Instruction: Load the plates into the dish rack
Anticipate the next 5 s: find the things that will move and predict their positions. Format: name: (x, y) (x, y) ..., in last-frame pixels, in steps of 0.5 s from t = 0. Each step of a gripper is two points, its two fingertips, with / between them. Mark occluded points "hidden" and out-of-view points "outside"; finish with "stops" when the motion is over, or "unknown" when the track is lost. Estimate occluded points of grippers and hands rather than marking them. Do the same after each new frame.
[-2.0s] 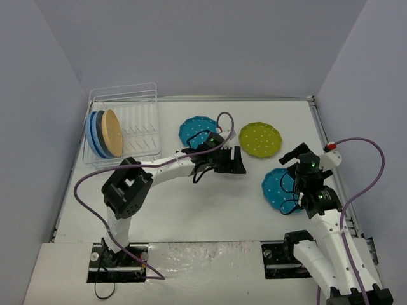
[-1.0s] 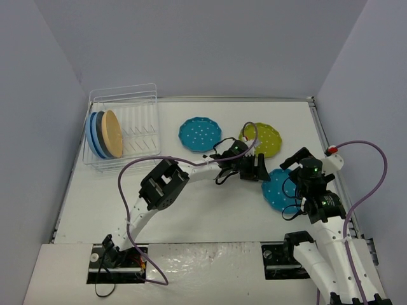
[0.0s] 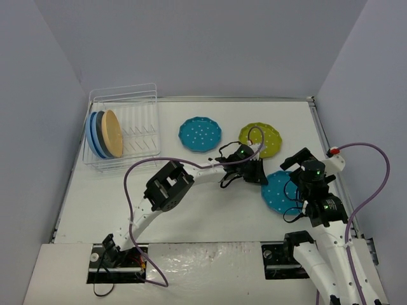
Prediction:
blue polka-dot plate: (283, 192) (270, 189) (239, 179) (233, 177) (232, 177) (231, 176) (230, 172) (230, 172) (229, 169) stops
robot's left gripper: (265, 185)/(267, 185) (245, 182)/(247, 183) (213, 173)/(215, 173) (211, 174)/(213, 174) (211, 175)/(212, 175) (210, 173)/(212, 173) (209, 169)/(211, 168) (208, 168)/(210, 167) (208, 165)/(210, 164) stops
robot's right gripper: (288, 159)/(305, 176) (286, 159)/(303, 175) (271, 163)/(289, 177) (257, 170)/(272, 181) (247, 175)/(261, 184) (245, 176)/(260, 185) (244, 176)/(259, 186) (242, 171)/(256, 182) (239, 170)/(251, 181) (237, 167)/(245, 177) (236, 166)/(242, 175)

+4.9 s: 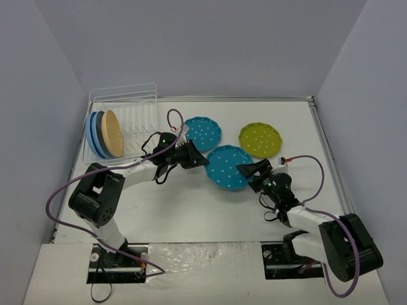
blue polka-dot plate: (230, 167) (230, 165) (231, 163) (229, 158) (227, 153) (224, 153) (208, 146) (153, 114) (117, 117) (113, 120) (115, 122)
robot's left gripper: (208, 163)/(210, 162) (208, 162)/(209, 162) (208, 160)/(211, 159) (209, 153)/(216, 150) (216, 152)/(219, 150) (217, 151)/(218, 150) (208, 146)/(211, 145) (142, 114)/(146, 112) (104, 116)/(109, 115) (99, 116)/(105, 115) (103, 116)/(108, 116)
robot's right gripper: (237, 166)/(243, 175) (235, 170)/(238, 174) (238, 168)/(239, 170) (238, 161)/(239, 163) (234, 159)/(235, 161) (234, 154)/(236, 159) (236, 148)/(244, 156) (236, 152)/(246, 160) (234, 154)/(245, 163) stops

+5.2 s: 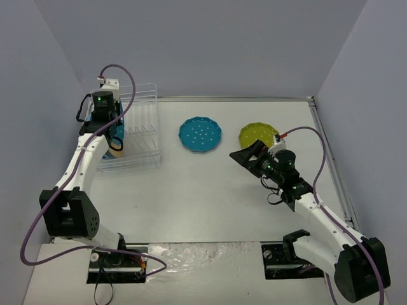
blue polka-dot plate: (116, 122) (116, 124) (118, 127) (120, 130) (120, 131) stops
robot's left gripper: (107, 115)/(113, 116) (107, 116)/(113, 116) (107, 118)/(113, 118) (111, 122)/(117, 122) (115, 126)/(120, 127) (110, 121)/(122, 122) (105, 109)/(120, 109) (126, 103)/(144, 104) (141, 129)/(158, 130) (142, 131)/(159, 132) (143, 132)/(159, 133)
robot's right gripper: (231, 154)/(242, 162) (230, 154)/(241, 162) (230, 155)/(241, 163) (230, 156)/(241, 164) (230, 156)/(241, 164) (230, 156)/(241, 164) (230, 156)/(241, 165) (229, 153)/(242, 163) (216, 136)/(229, 145) (211, 140)/(223, 148) (209, 141)/(217, 147)

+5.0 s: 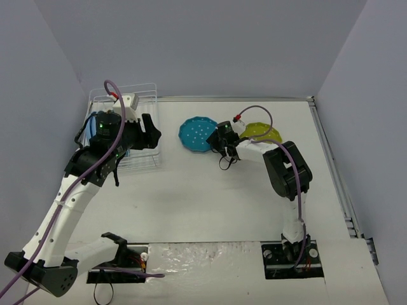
blue polka-dot plate: (200, 134) (200, 134) (199, 134) (199, 135) (208, 142) (216, 133) (221, 130) (221, 132) (222, 130) (222, 131) (201, 121)
robot's left gripper: (143, 132)/(159, 133) (143, 133)/(159, 134) (143, 134)/(160, 135) (146, 135)/(162, 136) (162, 142)/(177, 141) (174, 145)/(192, 140) (192, 131)/(207, 125) (207, 128)/(216, 120) (211, 132)/(215, 128) (211, 131)/(213, 129) (196, 124)/(199, 122)
robot's right gripper: (209, 141)/(217, 147) (212, 140)/(218, 146) (212, 140)/(216, 144) (214, 143)/(216, 144) (226, 148)/(228, 149) (236, 140)/(238, 142) (242, 137)/(244, 139) (242, 139)/(244, 140) (242, 138)/(244, 140) (241, 136)/(245, 139) (236, 129)/(250, 139)

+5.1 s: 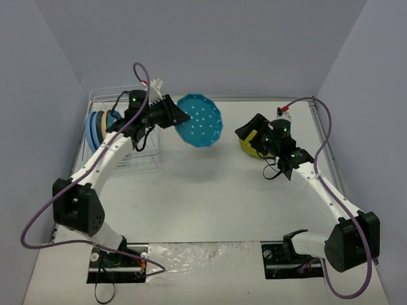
blue polka-dot plate: (198, 120) (141, 114) (124, 127) (122, 129) (124, 130) stops
robot's left gripper: (184, 118)/(188, 117) (120, 111)/(127, 111) (111, 120)/(117, 120) (109, 117)/(115, 117) (112, 118)/(118, 118) (118, 123)/(123, 123) (120, 126)/(125, 126) (110, 116)/(128, 115) (105, 102)/(126, 101) (157, 126)/(177, 128) (165, 134)/(184, 136)
robot's right gripper: (237, 131)/(251, 141) (239, 141)/(254, 150) (239, 145)/(254, 154) (239, 145)/(253, 154) (239, 146)/(253, 155) (239, 146)/(253, 155) (239, 147)/(253, 156) (239, 147)/(253, 156) (251, 146)/(266, 157) (276, 154)/(288, 168) (273, 152)/(281, 164)

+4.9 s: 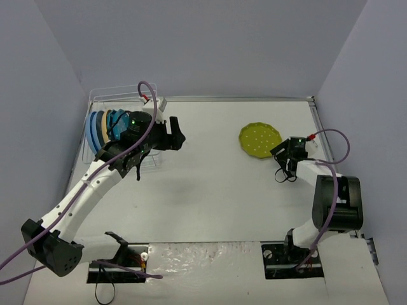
green polka-dot plate: (260, 140) (260, 140) (260, 140) (258, 139) (253, 142) (252, 141) (251, 141) (253, 139) stops
robot's left gripper: (165, 136)/(184, 138) (166, 135)/(184, 136) (167, 136)/(185, 138) (169, 137)/(187, 139) (189, 147)/(206, 146) (220, 141)/(232, 135) (232, 137)/(239, 128) (243, 142)/(249, 135) (244, 143)/(247, 140) (239, 136)/(243, 132) (239, 137)/(241, 135)
robot's right gripper: (273, 153)/(283, 166) (273, 149)/(279, 160) (273, 148)/(276, 153) (273, 150)/(274, 152) (272, 152)/(273, 154) (272, 149)/(274, 150) (272, 148)/(273, 150) (272, 147)/(273, 149) stops

